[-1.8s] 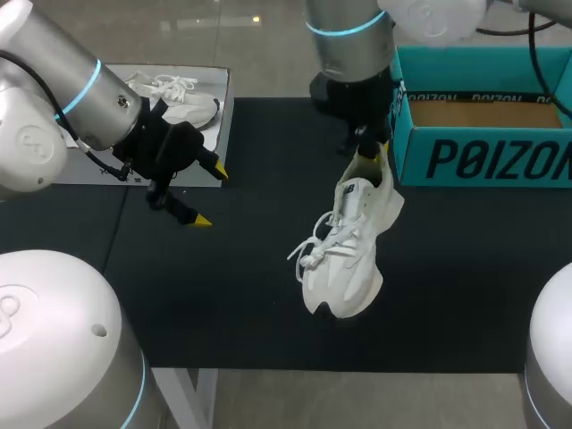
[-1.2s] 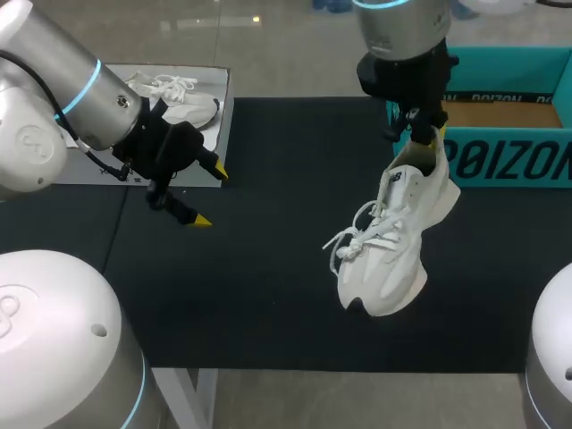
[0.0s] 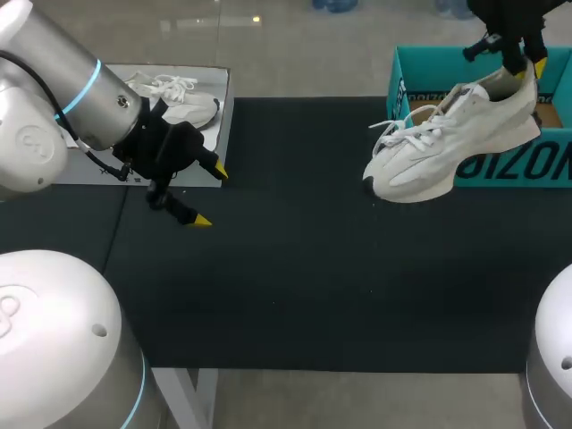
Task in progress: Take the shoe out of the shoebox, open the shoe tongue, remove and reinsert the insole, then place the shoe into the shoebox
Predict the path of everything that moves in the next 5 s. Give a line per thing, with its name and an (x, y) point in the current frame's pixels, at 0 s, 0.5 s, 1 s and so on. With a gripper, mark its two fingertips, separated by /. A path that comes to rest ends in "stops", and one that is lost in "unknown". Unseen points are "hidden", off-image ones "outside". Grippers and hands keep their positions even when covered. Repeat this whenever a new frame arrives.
white sneaker: (455, 143) (468, 146) (468, 144) (500, 117) (508, 111) (508, 111) (509, 97) (511, 83) (512, 69) (509, 83) (516, 75)
right gripper: (522, 79)/(538, 78) (537, 83)/(552, 80) (539, 82)/(553, 79) (570, 60)/(570, 57) (570, 59)/(570, 56) (570, 58)/(570, 55) (570, 50)/(570, 49) (570, 43)/(570, 42) (570, 35)/(570, 35) (570, 55)/(570, 55) (570, 49)/(570, 49)

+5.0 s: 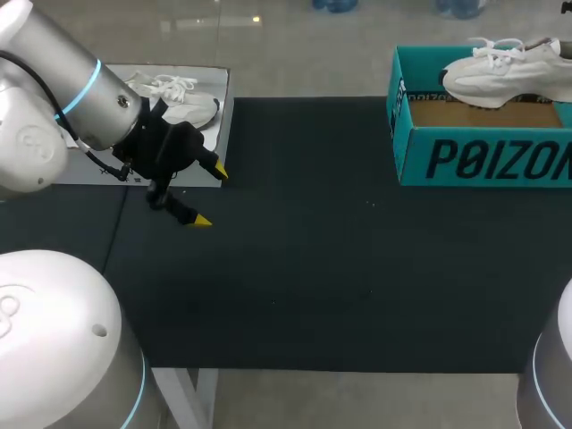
white sneaker: (516, 75) (513, 82) (504, 100) (498, 115) (497, 126) (496, 133) stops
left gripper: (212, 224)/(228, 178) (212, 224)/(228, 178) (212, 224)/(228, 178) (212, 224)/(228, 178) (212, 224)/(228, 178) (212, 224)/(228, 178) (212, 224)/(228, 178) (204, 206)/(223, 159) (192, 175)/(216, 127) (136, 135)/(171, 98) (111, 105)/(152, 87)
right gripper: (570, 49)/(570, 49) (570, 56)/(570, 56) (566, 81)/(570, 81) (561, 103)/(570, 103) (556, 120)/(570, 120) (549, 120)/(570, 121) (538, 95)/(570, 97) (532, 80)/(570, 82) (530, 74)/(570, 76) stops

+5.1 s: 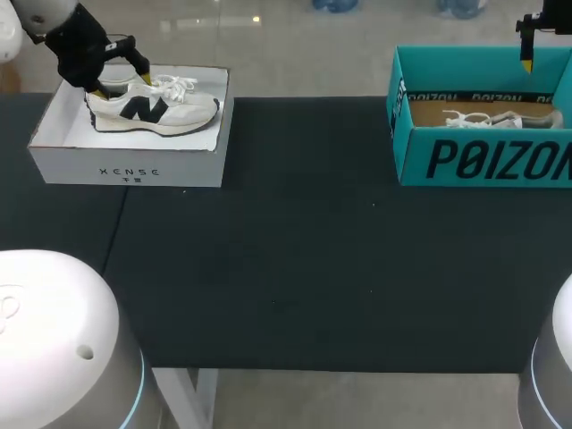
left gripper: (108, 100)/(150, 86) (109, 100)/(151, 88) (90, 90)/(133, 84) (70, 83)/(113, 88) (69, 81)/(112, 89) (63, 80)/(105, 84) (66, 88)/(108, 91) (70, 91)/(110, 95) (73, 90)/(112, 93) (78, 90)/(107, 91) (84, 89)/(96, 88)

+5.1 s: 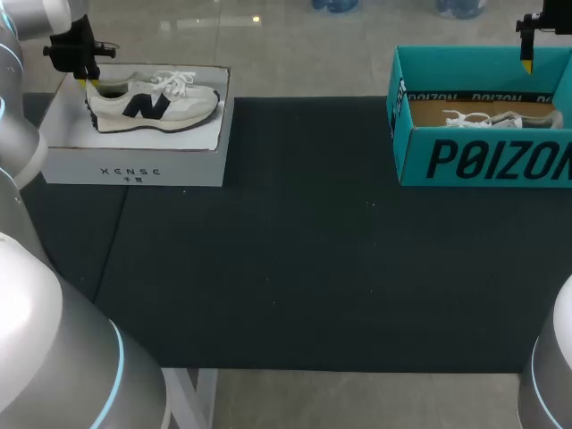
white sneaker with black logo: (150, 103) (148, 84) (150, 59) (162, 57) (185, 108) (183, 153) (196, 191) (258, 225) (293, 243) (303, 257) (314, 259)
left gripper: (85, 88)/(94, 88) (80, 68)/(90, 67) (77, 40)/(88, 40) (85, 31)/(97, 32) (104, 75)/(118, 76) (98, 118)/(112, 120) (106, 158)/(118, 160) (167, 200)/(178, 203) (203, 224)/(213, 226) (214, 231)/(224, 233) (228, 234)/(237, 237)

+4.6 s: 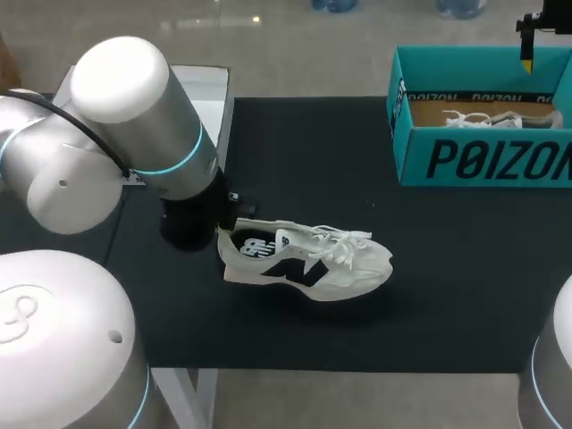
white sneaker with black logo: (304, 259) (316, 259) (328, 259) stops
left gripper: (215, 231)/(225, 234) (231, 235)/(240, 237) (246, 239)/(256, 240) (240, 246)/(262, 244) (235, 252)/(269, 248) (223, 250)/(272, 239) (194, 225)/(243, 207) (184, 223)/(231, 203) (173, 234)/(217, 206) (149, 256)/(191, 221) (138, 278)/(180, 241)

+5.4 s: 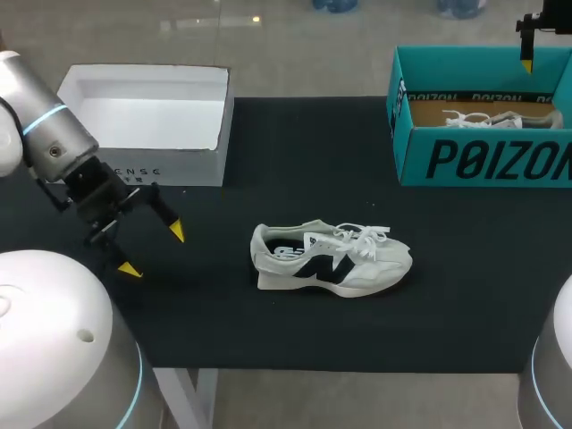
left gripper: (141, 276)/(184, 242) (149, 301)/(187, 258) (165, 304)/(192, 258) (181, 306)/(196, 258) (202, 305)/(207, 256) (234, 285)/(239, 240) (250, 281)/(253, 237) (260, 284)/(262, 238) (265, 287)/(267, 242) (270, 288)/(271, 245) (274, 285)/(275, 244)

